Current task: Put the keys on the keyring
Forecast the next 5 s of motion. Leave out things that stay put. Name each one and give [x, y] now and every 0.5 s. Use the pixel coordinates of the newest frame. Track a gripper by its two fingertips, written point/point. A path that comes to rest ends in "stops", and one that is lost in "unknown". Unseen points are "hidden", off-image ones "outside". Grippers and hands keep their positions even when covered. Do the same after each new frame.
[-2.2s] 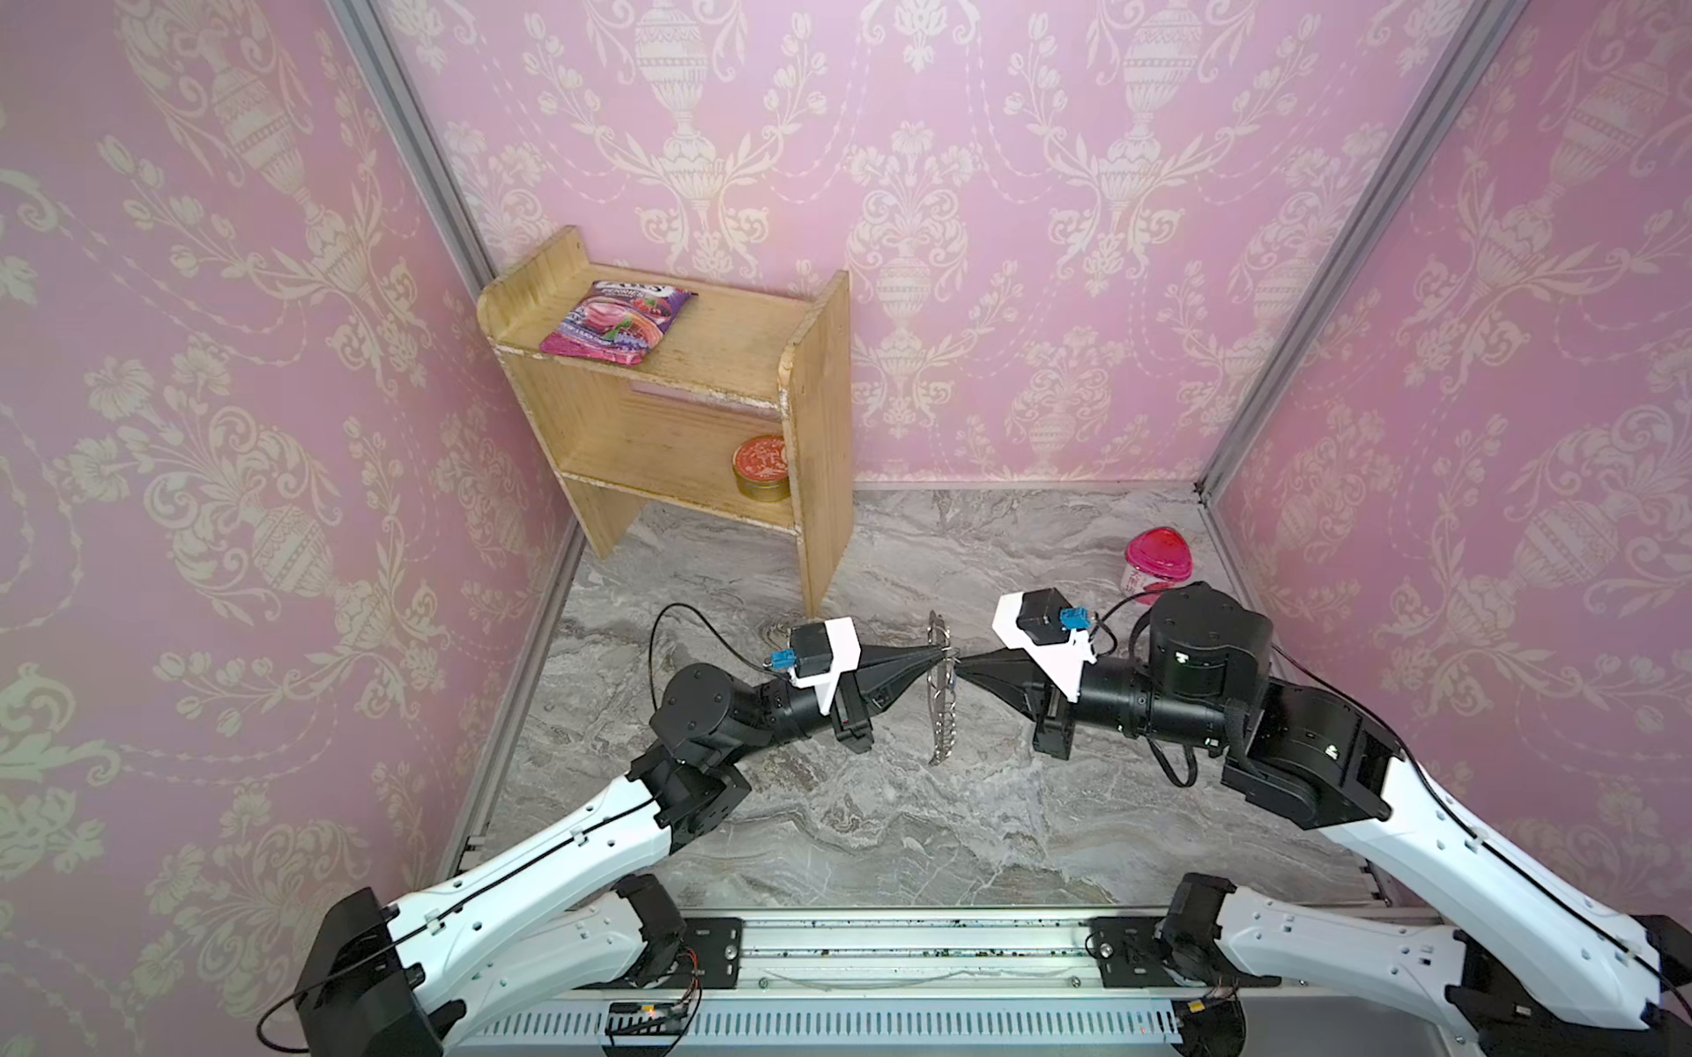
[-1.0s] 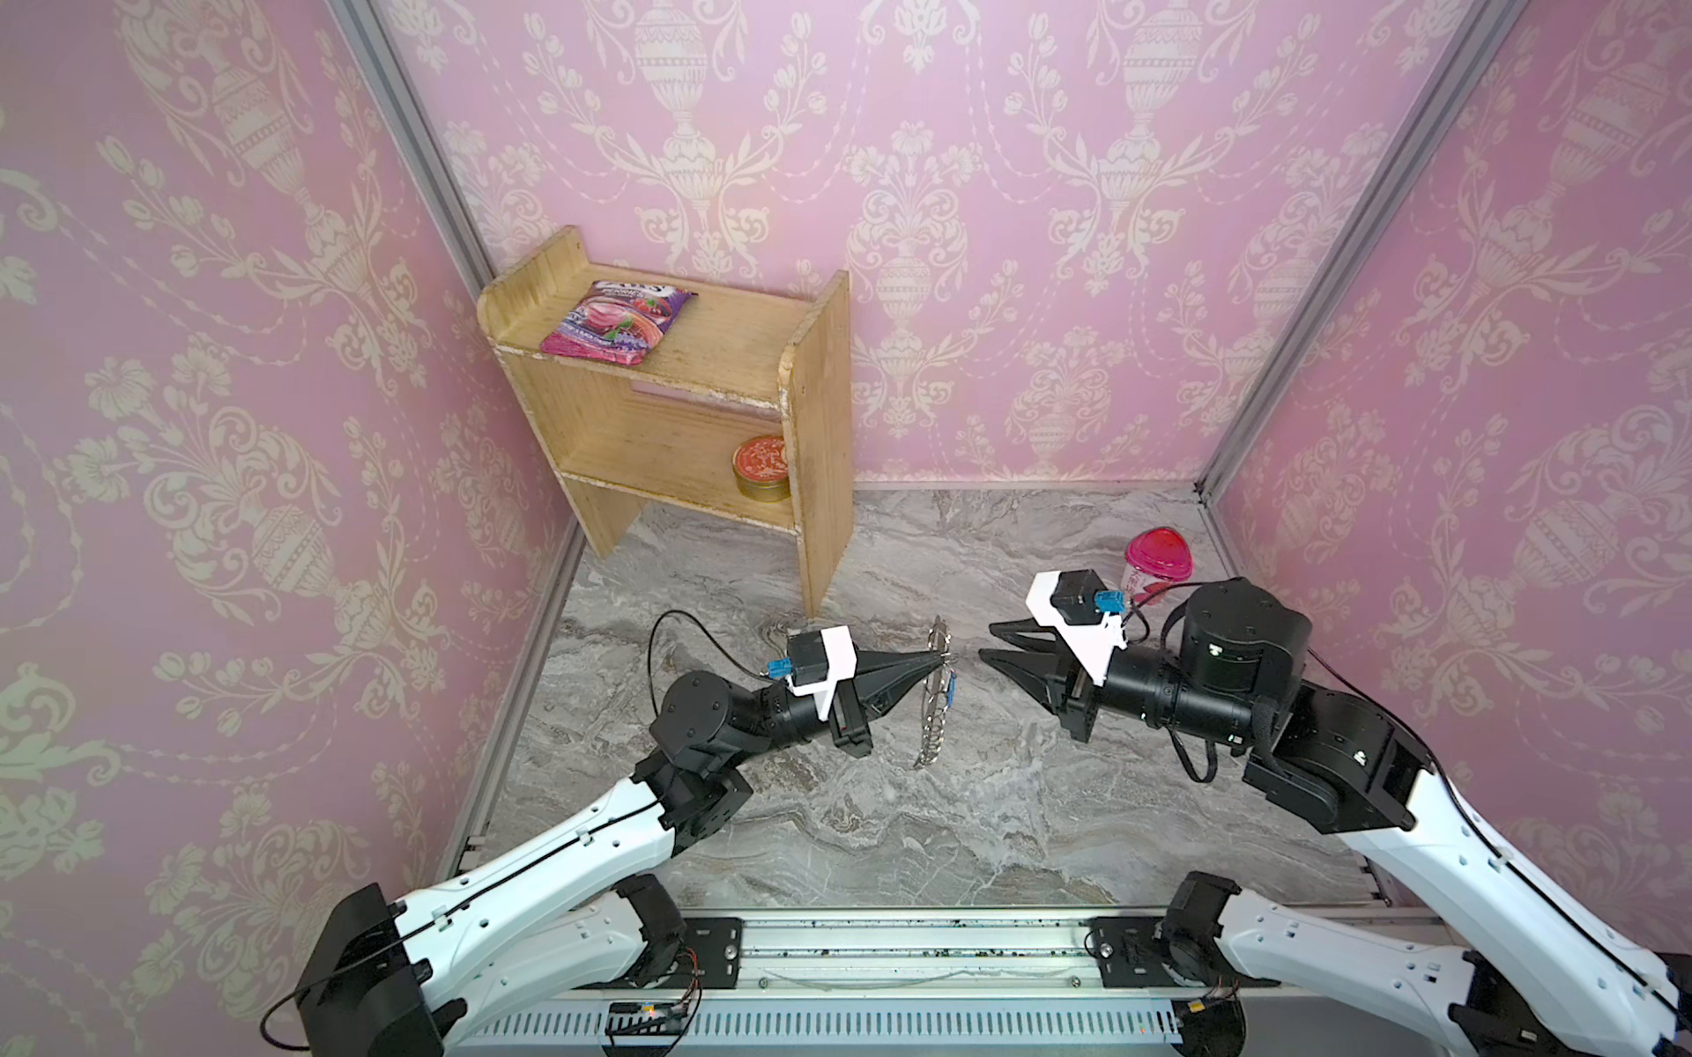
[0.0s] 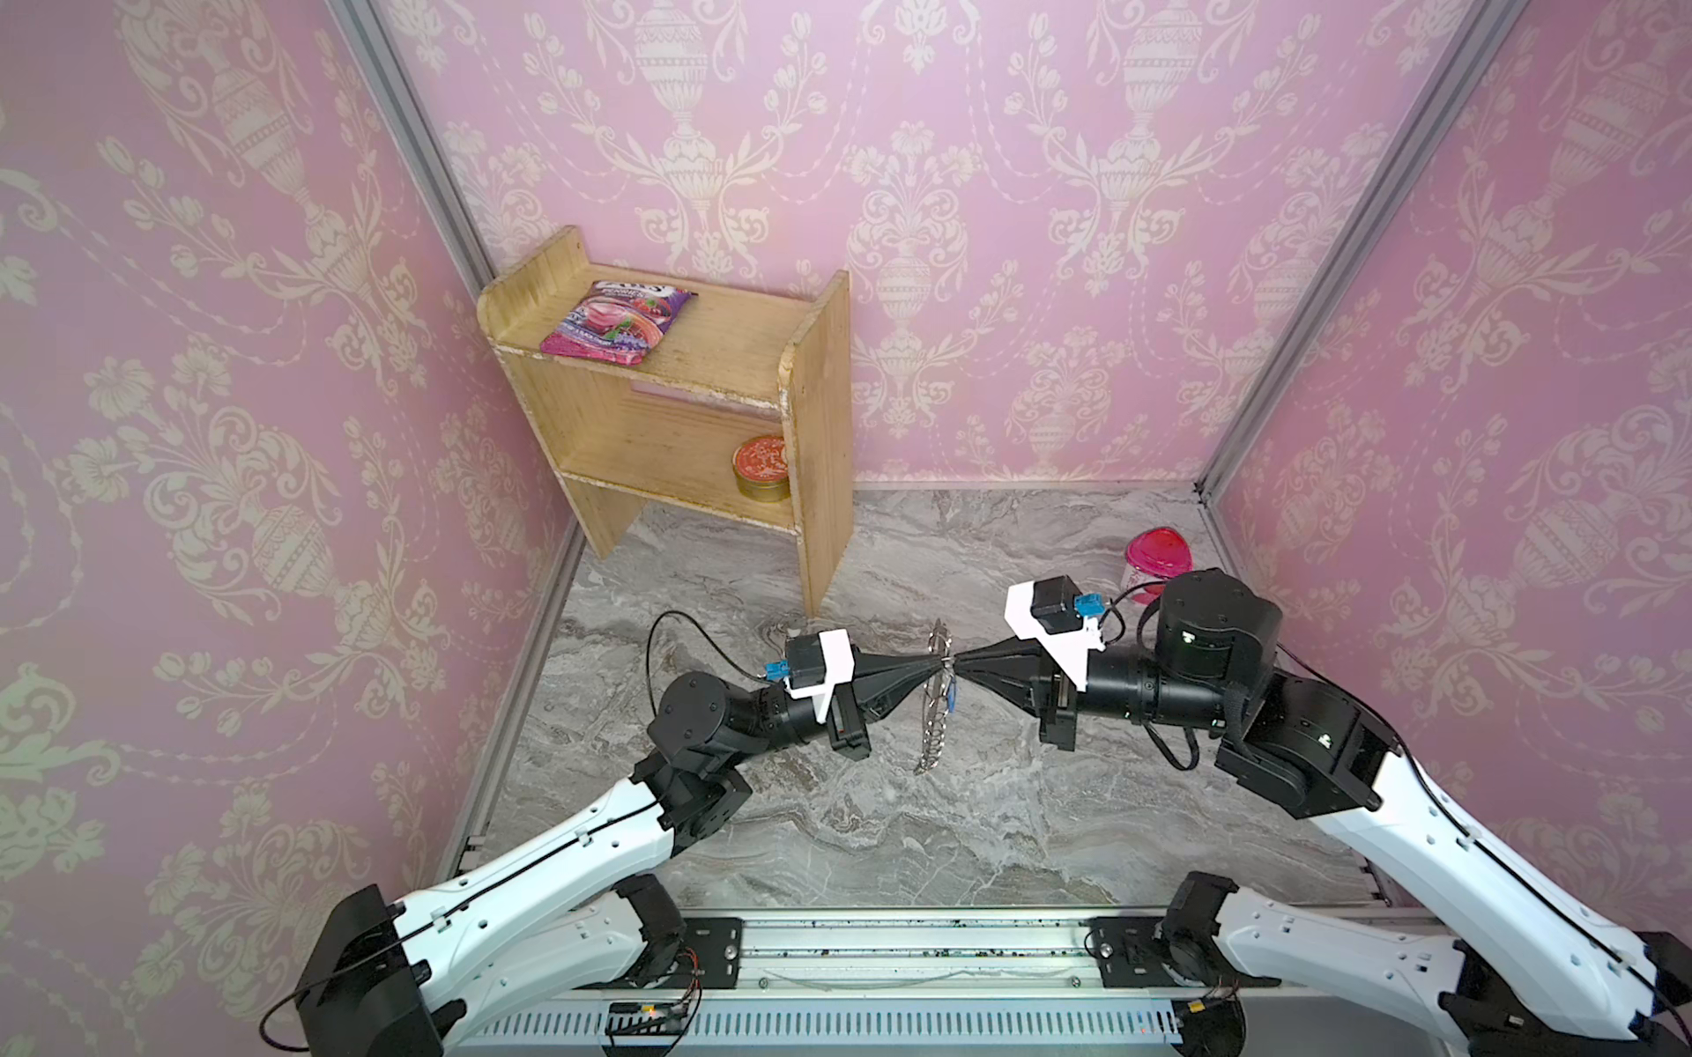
metal keyring holder with rings: [936, 695] [936, 695] [933, 695] [932, 704] [938, 715] [940, 727] [941, 735] stops
key with blue tag: [952, 692] [949, 692] [944, 695] [943, 706] [949, 722] [949, 733] [949, 741] [949, 742] [947, 757] stops
robot's left gripper: [941, 662]/[942, 663] [940, 661]/[940, 662] [940, 663]/[940, 664] [905, 653]/[926, 703] [931, 693]/[936, 711] [945, 705]/[949, 726] [944, 704]/[950, 736] [942, 705]/[948, 739] [937, 696]/[944, 731] stops
robot's right gripper: [954, 667]/[955, 663] [950, 668]/[951, 660] [947, 669]/[947, 668] [949, 678]/[949, 678] [956, 706]/[957, 706] [956, 707]/[956, 707] [954, 714]/[954, 714] [953, 716]/[953, 716] [952, 728]/[952, 728] stops

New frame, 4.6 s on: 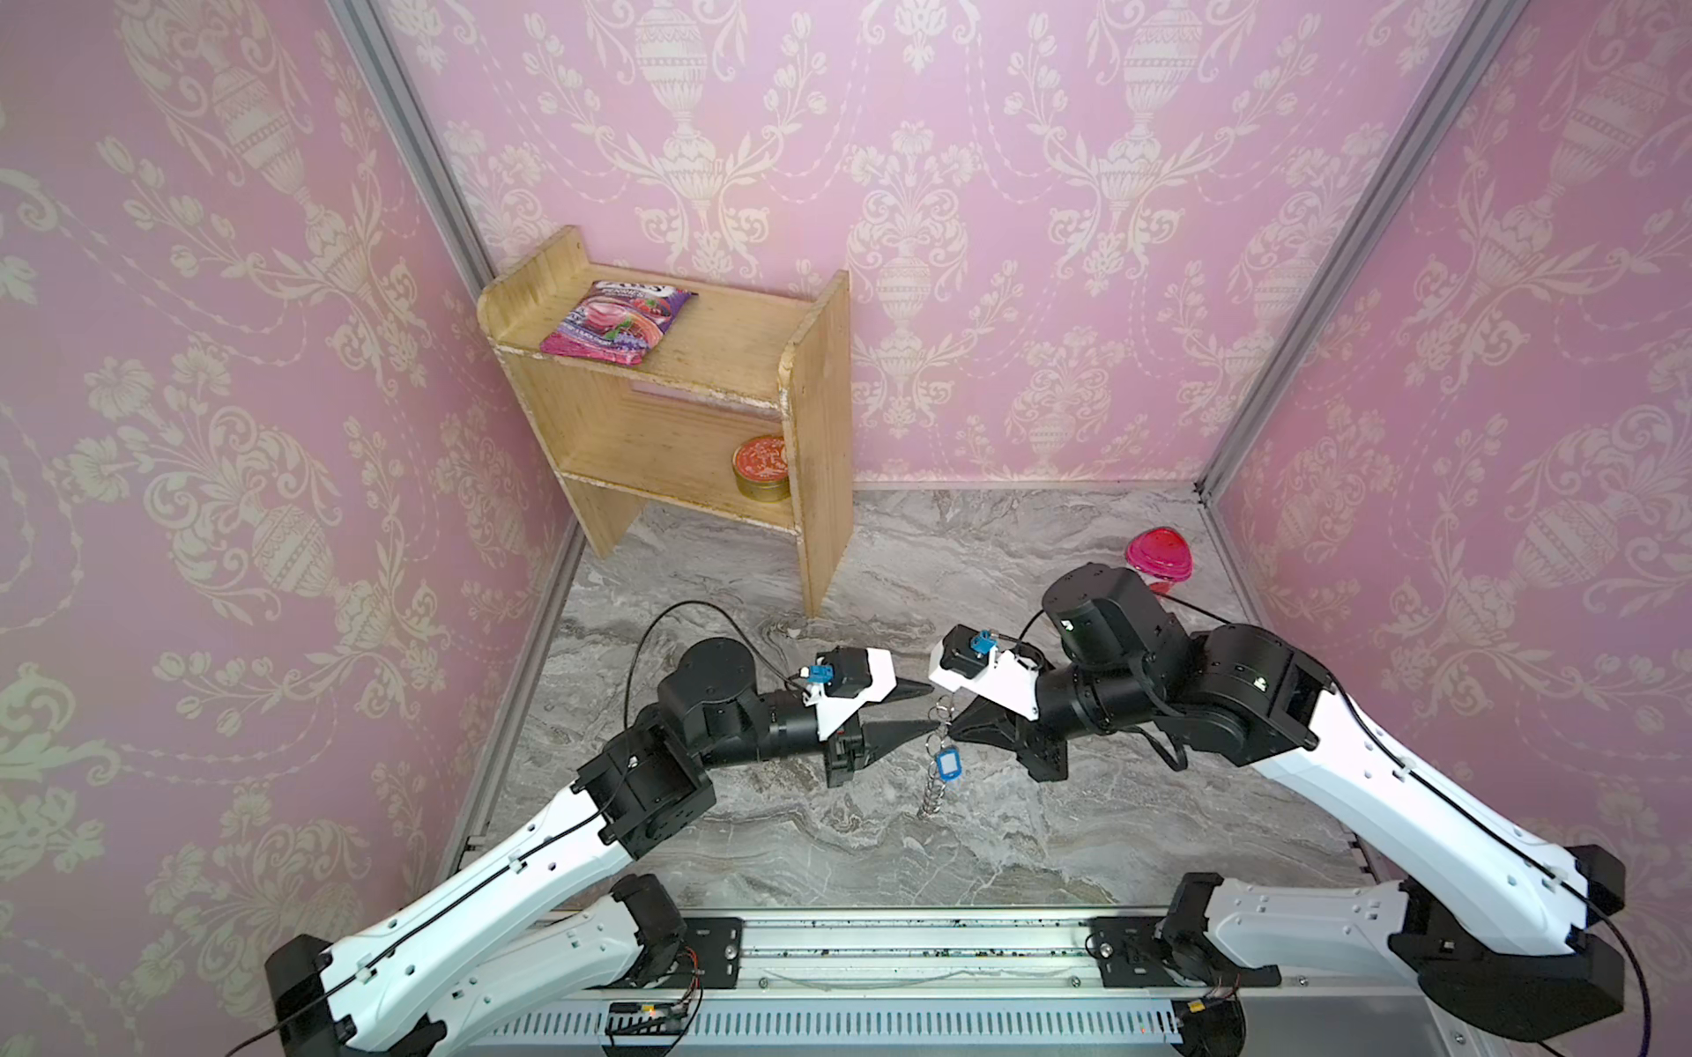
key with blue tag: [947, 756] [949, 756] [950, 756] [952, 758] [953, 757] [952, 751] [954, 740] [956, 729] [958, 720] [959, 712] [960, 704]
robot's left gripper: [930, 691]/[938, 724] [942, 709]/[945, 727] [944, 712]/[948, 734] [946, 711]/[950, 736] [948, 715]/[951, 732] [950, 721]/[952, 727] [953, 726]/[953, 727] [943, 706]/[943, 707] [944, 679]/[944, 680] stops
robot's right gripper: [952, 732]/[952, 732] [953, 730]/[953, 730] [956, 730]/[956, 729] [957, 731]/[957, 731] [958, 730]/[958, 730] [957, 731]/[957, 730] [959, 732]/[959, 731] [970, 718]/[976, 689] [960, 717]/[964, 690] [959, 699]/[960, 691] [963, 691]/[963, 691]

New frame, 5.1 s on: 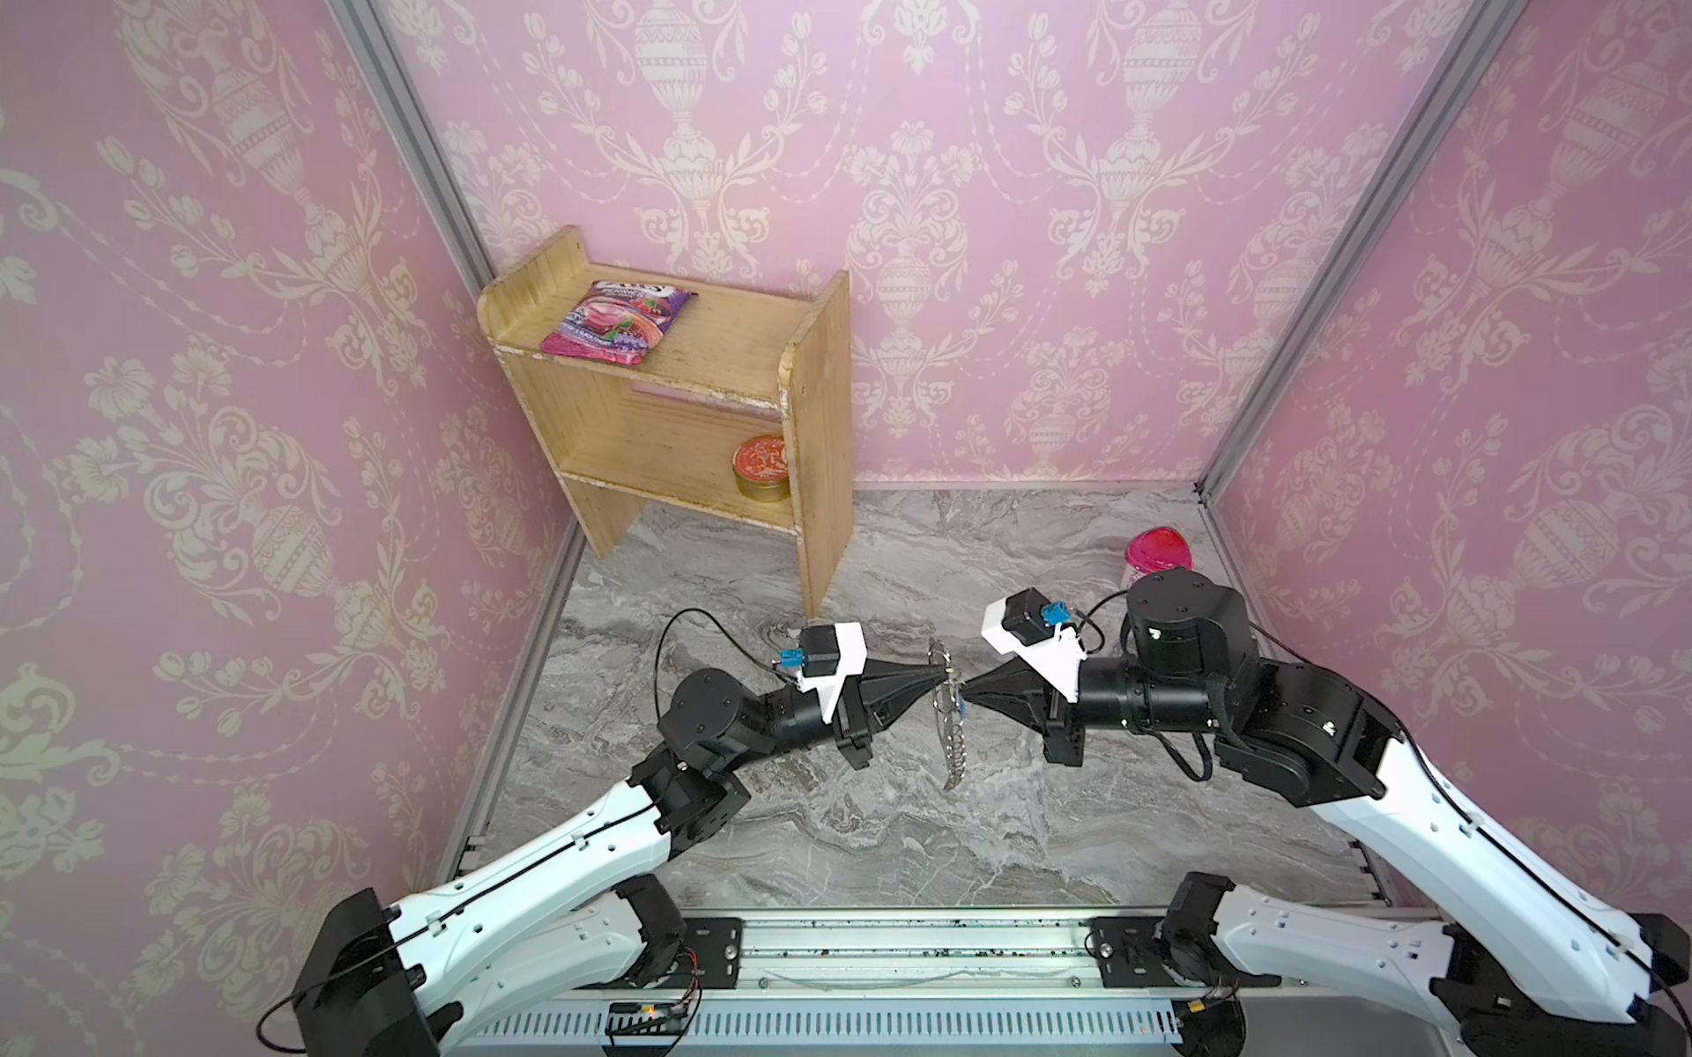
metal keyring holder with rings: [947, 711] [940, 712] [933, 713] [932, 713] [933, 713] [933, 715] [932, 717] [928, 719] [940, 728] [952, 737] [949, 746]
key with blue tag: [960, 703] [954, 704] [949, 705] [948, 708] [949, 711] [949, 710] [948, 710] [944, 716] [953, 731] [962, 745] [962, 750]
robot's left gripper: [944, 671]/[944, 672] [947, 669]/[947, 669] [946, 669]/[946, 670] [947, 674]/[947, 674] [948, 675]/[948, 676] [945, 675]/[945, 676] [945, 675]/[945, 676] [942, 671]/[947, 690] [931, 687]/[940, 717] [946, 701]/[950, 721] [948, 707]/[952, 726]
robot's right gripper: [962, 692]/[962, 692] [951, 697]/[951, 697] [977, 707]/[983, 682] [961, 692]/[964, 679] [953, 688]/[955, 677] [951, 692]/[953, 682] [953, 684]/[953, 681] [955, 686]/[955, 686] [967, 709]/[967, 709] [965, 722]/[965, 722] [961, 728]/[961, 728]

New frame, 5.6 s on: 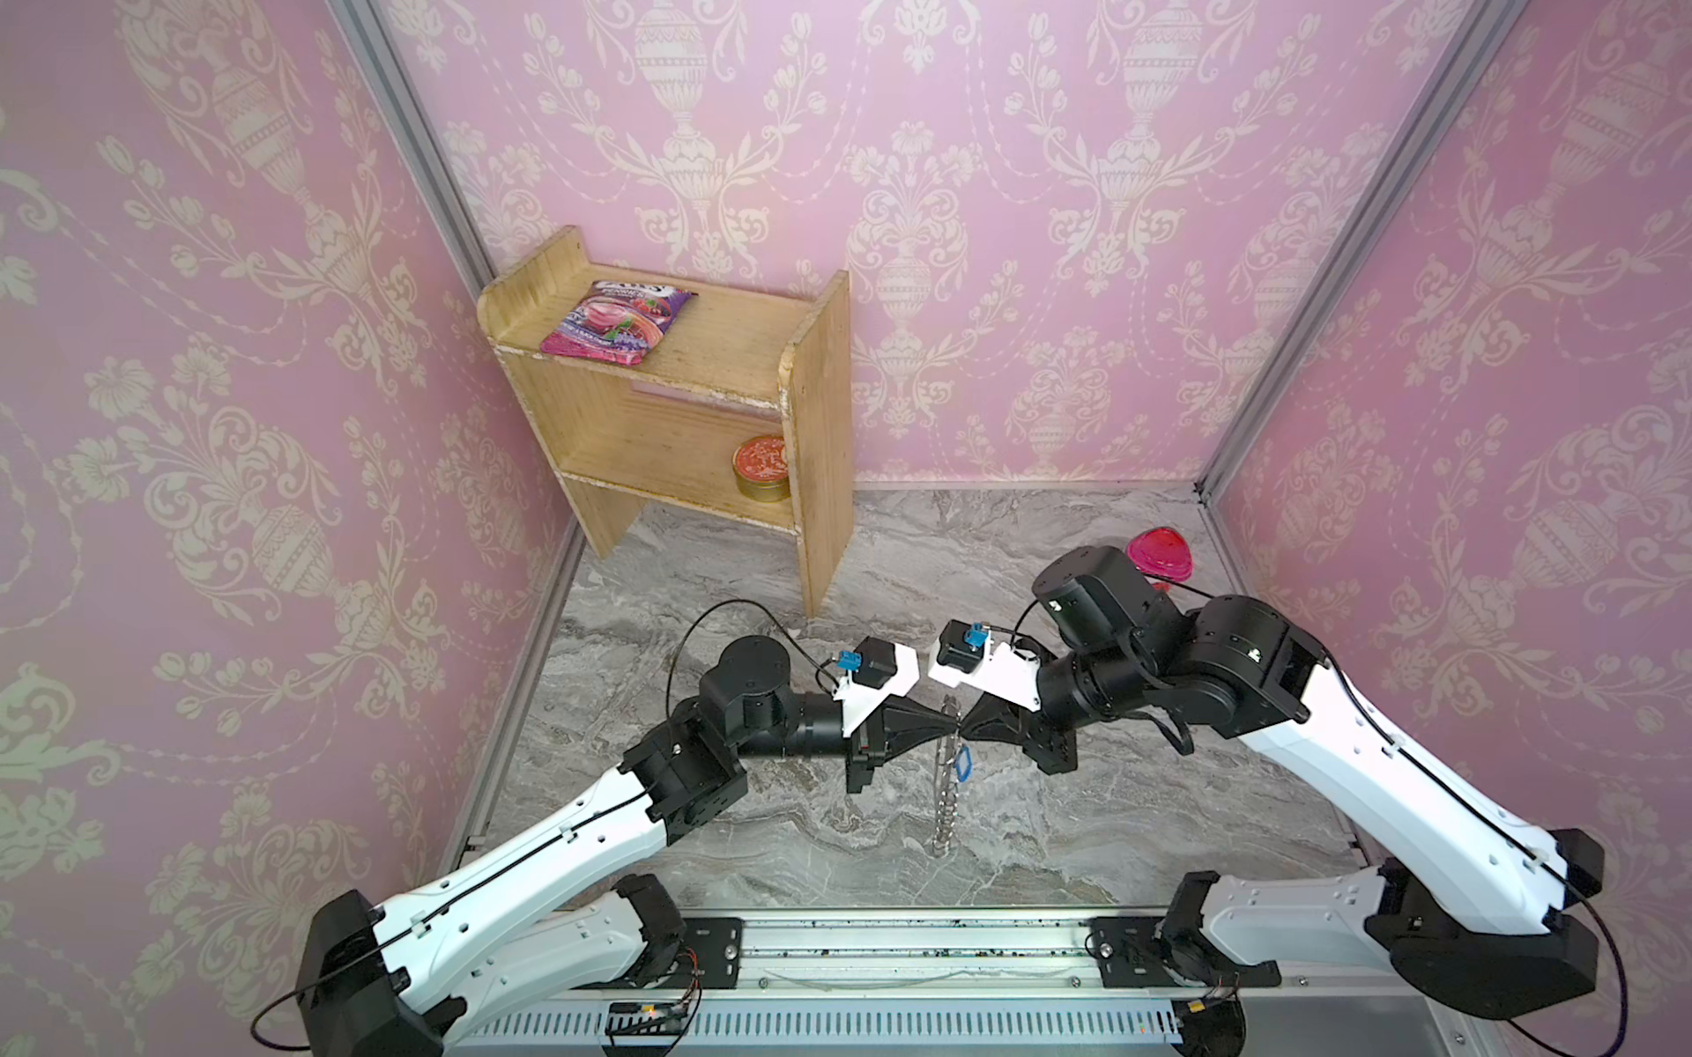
metal keyring holder with rings: [947, 756] [952, 764] [939, 713] [941, 715] [944, 716] [926, 714] stops
key with blue tag: [962, 756] [968, 756] [954, 719] [956, 711] [957, 703] [948, 707] stops
robot's left gripper: [955, 727]/[956, 728] [954, 725]/[954, 726] [943, 693]/[943, 694] stops
robot's right gripper: [963, 731]/[963, 731] [961, 736]/[963, 717] [963, 724]/[969, 696] [961, 710]/[964, 695] [961, 698]/[961, 698] [952, 706]/[952, 706] [939, 730]/[942, 708] [975, 708]/[980, 682] [960, 698]/[962, 686] stops

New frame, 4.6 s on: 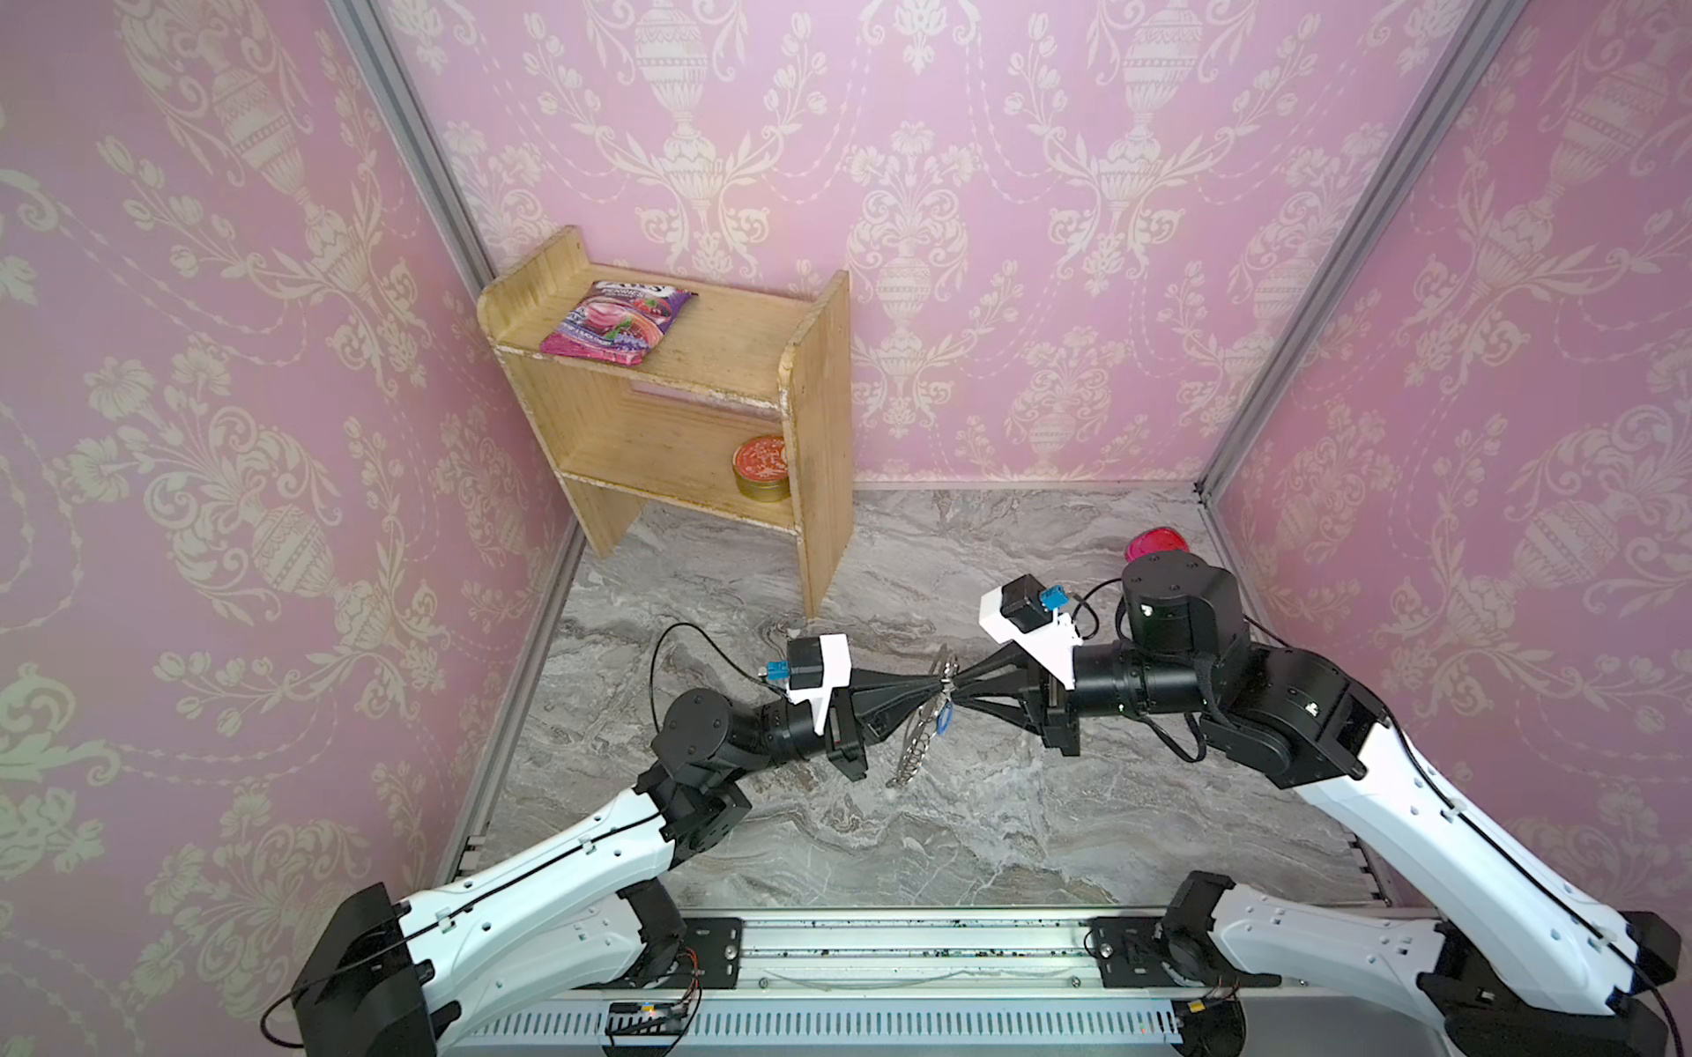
metal keyring holder with rings: [925, 716] [925, 719] [931, 725] [942, 739] [947, 741] [940, 747] [936, 748] [936, 750] [942, 757] [939, 752] [931, 729]
key with blue tag: [944, 713] [944, 716] [948, 722] [954, 736] [955, 745] [950, 752] [949, 755] [949, 758] [953, 761] [948, 743] [939, 721]
robot's left gripper: [941, 683]/[941, 684] [943, 685]/[943, 686] [943, 686]/[943, 687] [923, 690]/[934, 723] [928, 710]/[937, 738] [937, 710]/[943, 728] [944, 719]/[947, 727] [945, 721]/[948, 732] [948, 730]/[948, 730] [942, 726]/[942, 727] [928, 698]/[928, 699]
robot's right gripper: [953, 695]/[955, 683] [950, 693]/[951, 688] [952, 694]/[952, 694] [961, 714]/[961, 714] [959, 721]/[959, 721] [951, 729]/[951, 729] [951, 730]/[951, 730] [953, 731]/[953, 731] [955, 733]/[955, 733] [951, 732]/[954, 712] [954, 726]/[957, 705]

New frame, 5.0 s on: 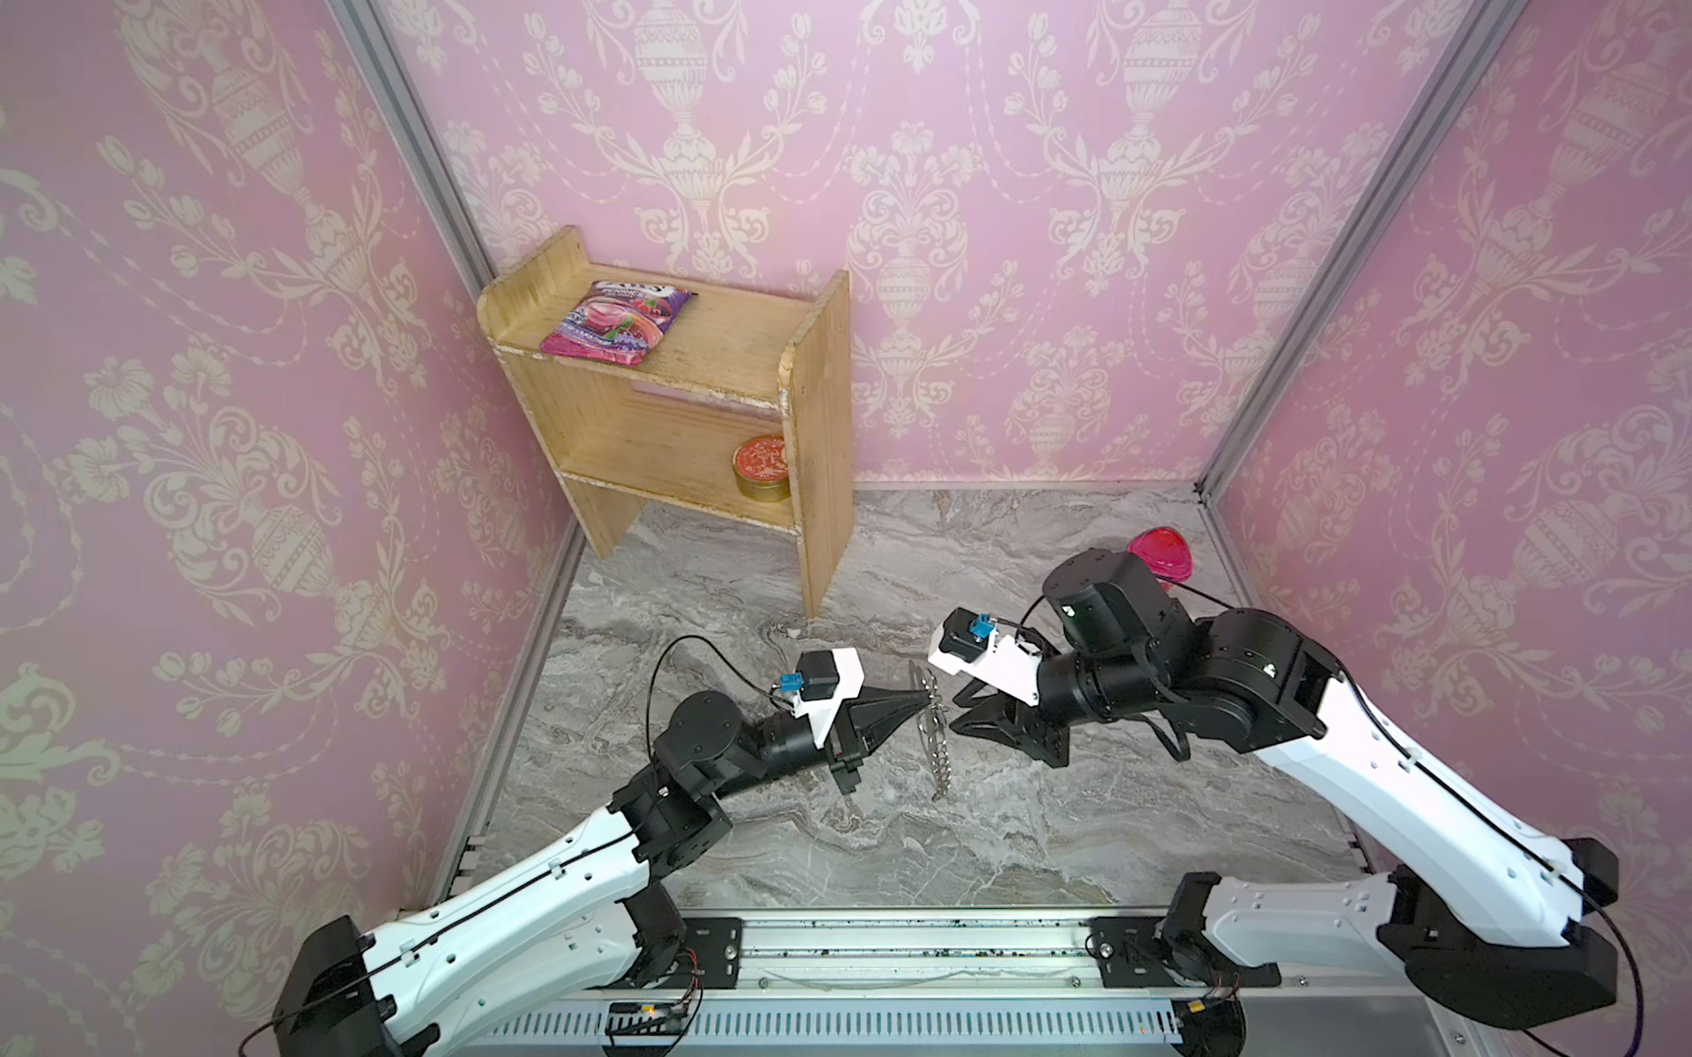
metal keyring holder with rings: [931, 729] [931, 721] [928, 716] [919, 721] [933, 724] [925, 724] [900, 715] [898, 711] [915, 727] stops
key with blue tag: [939, 721] [941, 708] [939, 703] [935, 699] [941, 698] [939, 698] [925, 698] [916, 693] [926, 708] stops
robot's right gripper: [954, 726]/[957, 705] [953, 709]/[956, 690] [945, 695]/[945, 694] [936, 702]/[936, 702] [943, 699]/[943, 699] [940, 699]/[940, 699] [926, 695]/[926, 695] [945, 719]/[951, 694] [947, 694]/[949, 682] [941, 712]/[942, 694] [935, 714]/[936, 693]

